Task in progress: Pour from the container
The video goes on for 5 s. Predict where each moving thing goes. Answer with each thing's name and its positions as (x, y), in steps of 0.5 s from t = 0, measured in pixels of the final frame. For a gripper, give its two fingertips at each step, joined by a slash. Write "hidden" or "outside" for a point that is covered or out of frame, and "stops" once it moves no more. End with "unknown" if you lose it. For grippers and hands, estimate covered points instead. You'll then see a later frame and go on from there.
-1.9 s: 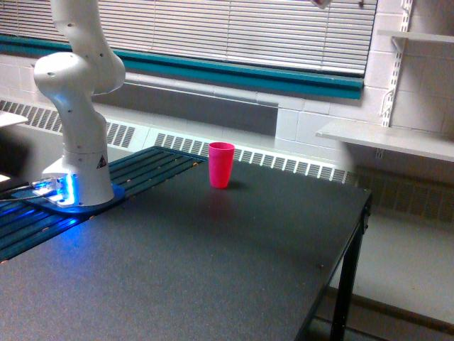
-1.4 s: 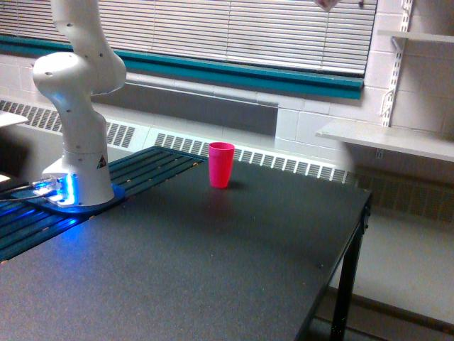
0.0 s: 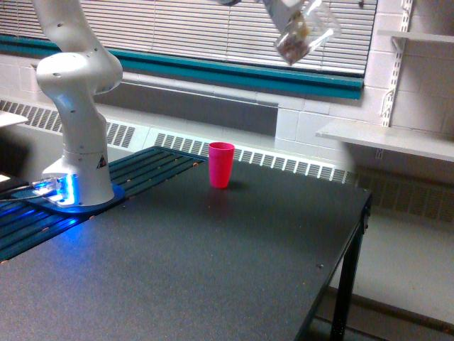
clear plastic cup: (308, 33) (294, 53) (284, 63) (275, 74) (255, 85) (240, 97) (234, 102) (227, 108) (223, 111) (219, 112) (216, 114)
small red and white pieces: (293, 48) (281, 67) (272, 77) (263, 86) (244, 95) (229, 107) (223, 111) (217, 116) (213, 118) (210, 119) (208, 120)
gripper: (306, 41)/(305, 41) (291, 62)/(290, 62) (284, 72)/(283, 72) (273, 81)/(271, 82) (255, 90)/(253, 91) (239, 102)/(237, 103) (232, 106)/(230, 106) (227, 112)/(225, 113) (222, 115)/(220, 115) (218, 116)/(215, 116) (216, 118)/(214, 118)

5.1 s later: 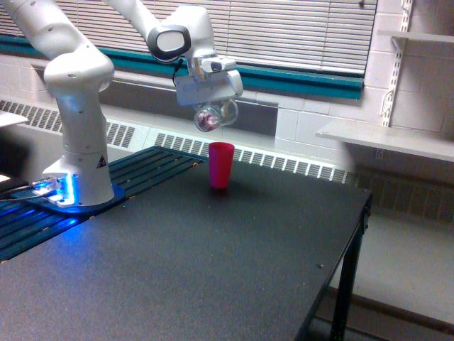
clear plastic cup: (216, 114) (215, 119) (213, 124) (211, 129) (211, 132) (213, 134) (216, 132) (220, 131) stops
small red and white pieces: (208, 121) (207, 126) (205, 130) (204, 135) (204, 137) (206, 138) (210, 136) (214, 135) (216, 134) (219, 134) hidden
gripper: (216, 119)/(213, 119) (214, 124)/(212, 124) (212, 129)/(210, 129) (211, 134)/(209, 134) (211, 137)/(209, 137) (212, 139)/(210, 139) (216, 137)/(214, 137) (219, 136)/(217, 136) stops

